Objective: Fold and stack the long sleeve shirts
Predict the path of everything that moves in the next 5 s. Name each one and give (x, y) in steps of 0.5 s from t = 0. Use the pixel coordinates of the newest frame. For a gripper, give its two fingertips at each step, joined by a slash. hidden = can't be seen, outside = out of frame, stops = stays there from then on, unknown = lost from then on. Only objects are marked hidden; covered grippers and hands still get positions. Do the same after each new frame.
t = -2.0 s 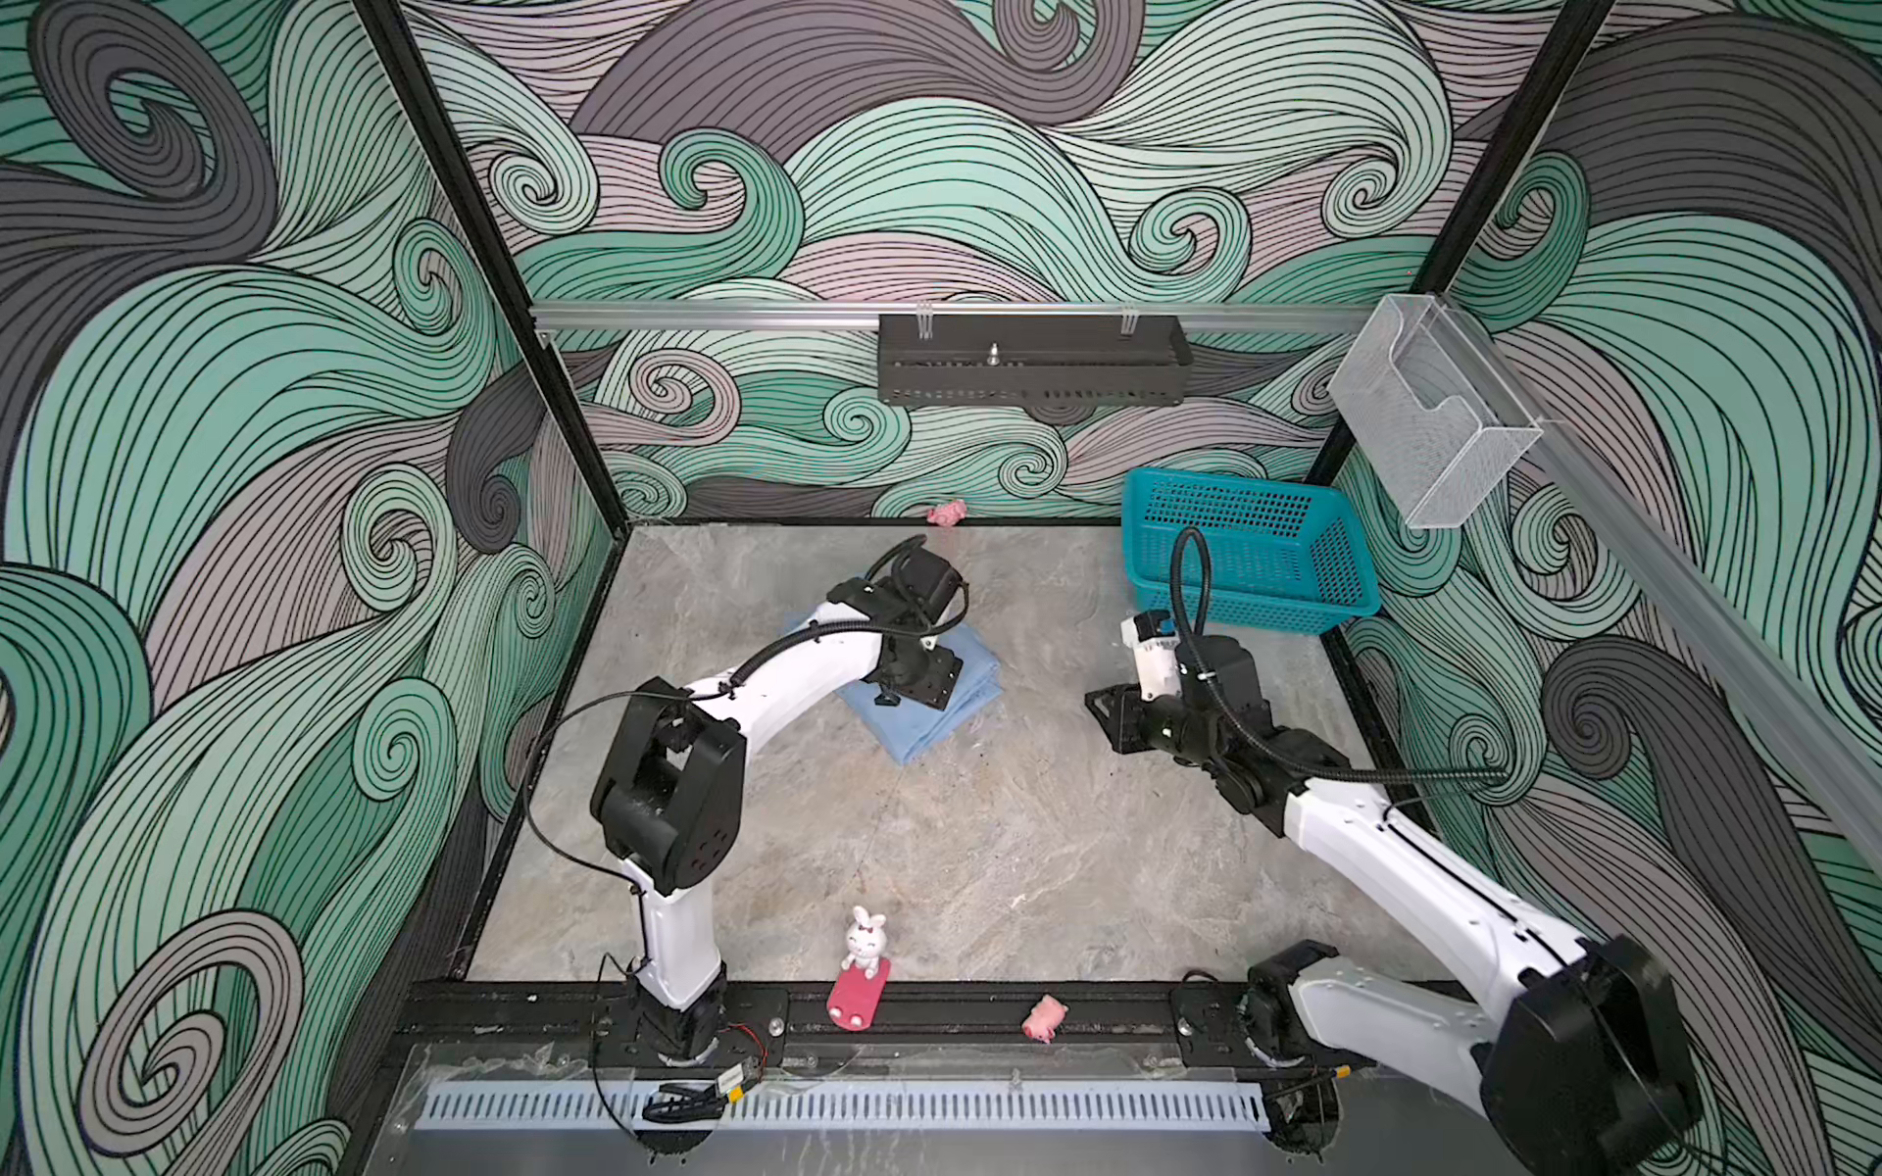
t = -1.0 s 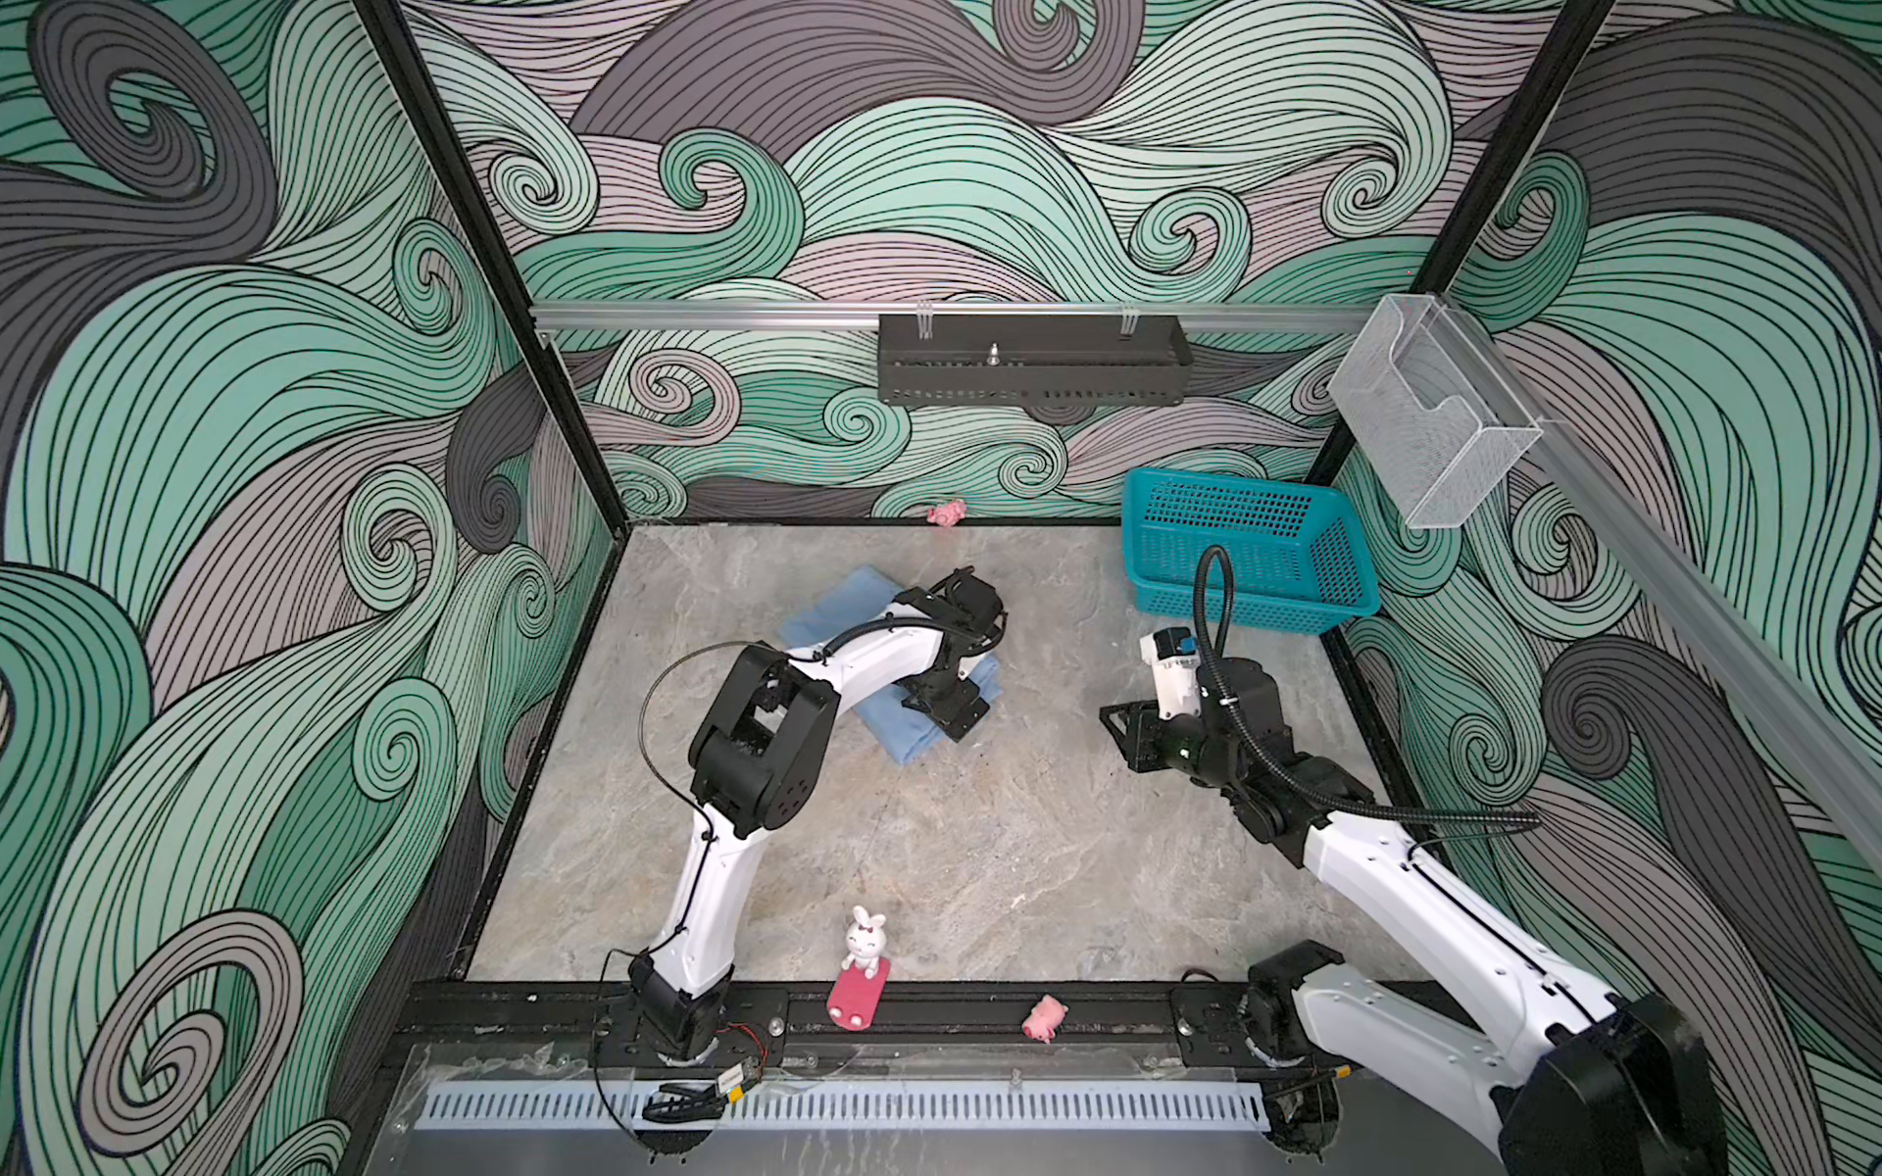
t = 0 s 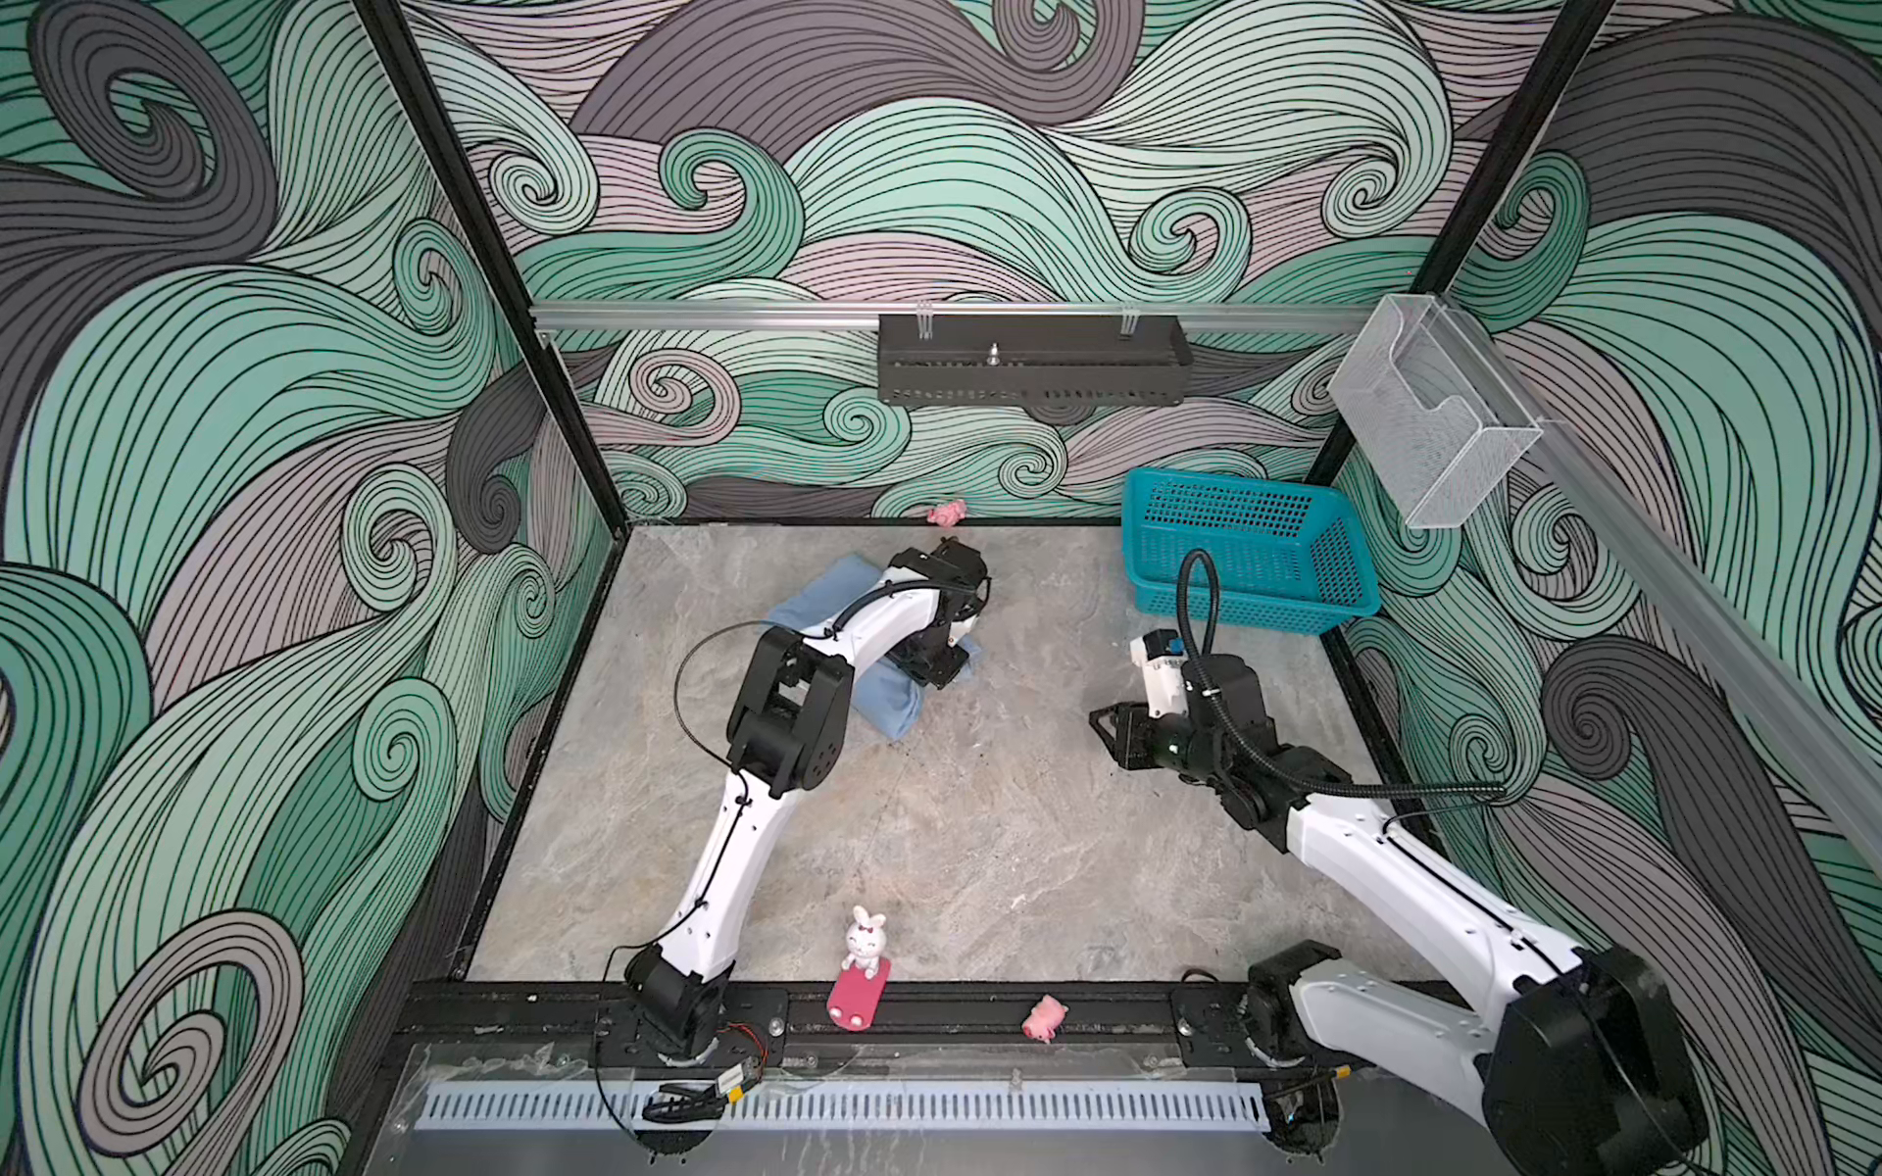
light blue shirt: (870, 644) (951, 707) (1028, 703) (1037, 708) (997, 713) (977, 707) (970, 717) (970, 717) (964, 712) stops
robot's left gripper: (924, 685)/(925, 686) (1010, 733)/(1011, 733) (1085, 666)/(1086, 666) (959, 704)/(960, 704) (927, 724)/(928, 724) (916, 721)/(918, 721) (845, 718)/(879, 707) (872, 677)/(894, 668) (865, 668)/(866, 668) (839, 678)/(851, 674) (852, 651)/(879, 642)
robot's right gripper: (1090, 718)/(1109, 717) (1119, 688)/(1141, 694) (1145, 656)/(1173, 666) (1117, 663)/(1156, 680) (1068, 709)/(1106, 744) (975, 657)/(1009, 668) (1063, 716)/(1117, 728) (1057, 692)/(1086, 702) (1039, 657)/(1040, 657) (1032, 660)/(1033, 660) (1036, 649)/(1064, 649)

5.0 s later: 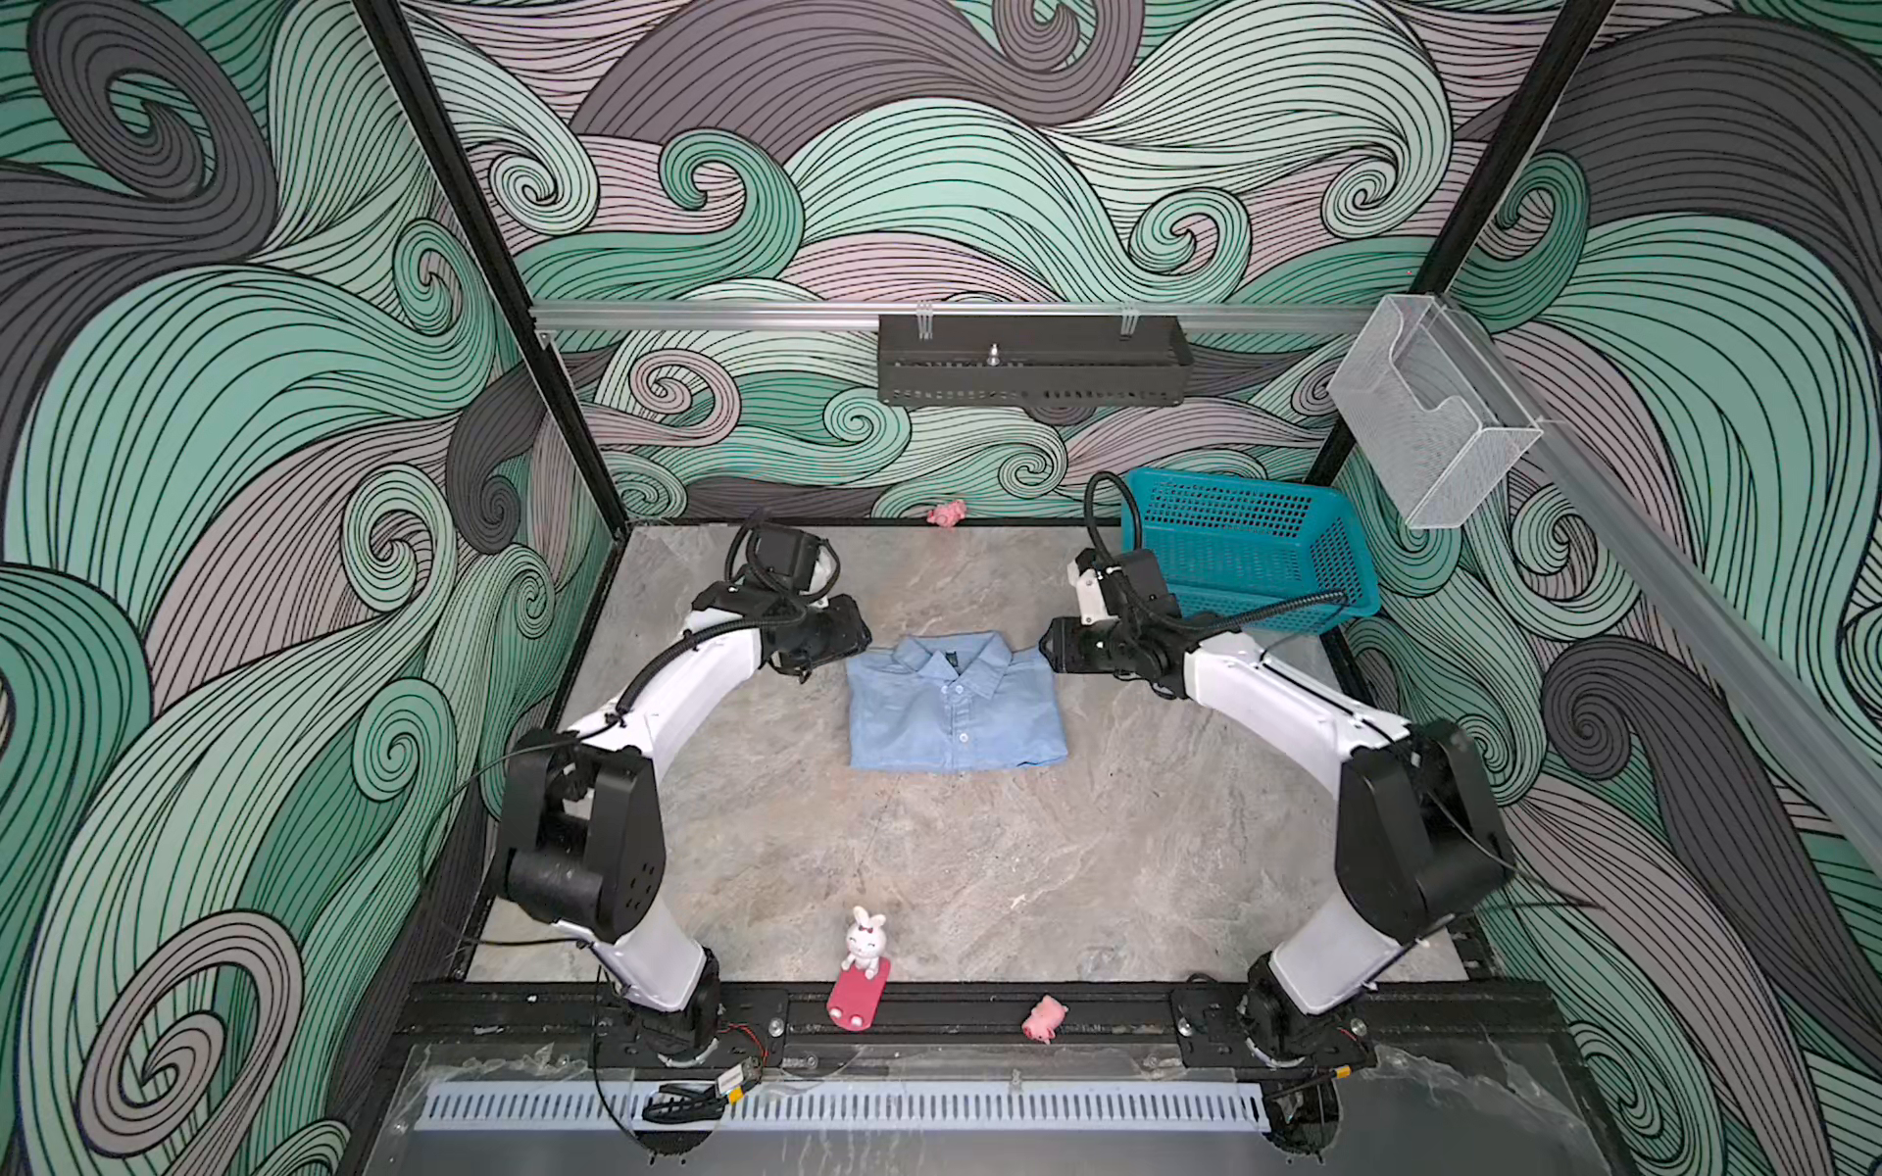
light blue shirt: (953, 706) (953, 706) (923, 696) (916, 694) (854, 654) (777, 605) (743, 585) stops
robot's left gripper: (844, 648)/(872, 638) (891, 757)/(927, 746) (827, 727)/(889, 716) (879, 707)/(942, 701) (812, 664)/(871, 668) (716, 613)/(775, 609) (697, 564)/(759, 553) (629, 634)/(698, 598) (616, 707)/(683, 669) (663, 695)/(731, 677) (675, 692)/(742, 679)
robot's right gripper: (1040, 647)/(1069, 647) (1018, 750)/(1035, 752) (976, 742)/(999, 743) (1031, 701)/(1057, 703) (1055, 715)/(1081, 720) (1060, 708)/(1084, 713) (1076, 690)/(1107, 694) (1183, 673)/(1247, 675) (1205, 683)/(1266, 693) (1179, 673)/(1249, 680) (1170, 673)/(1240, 677)

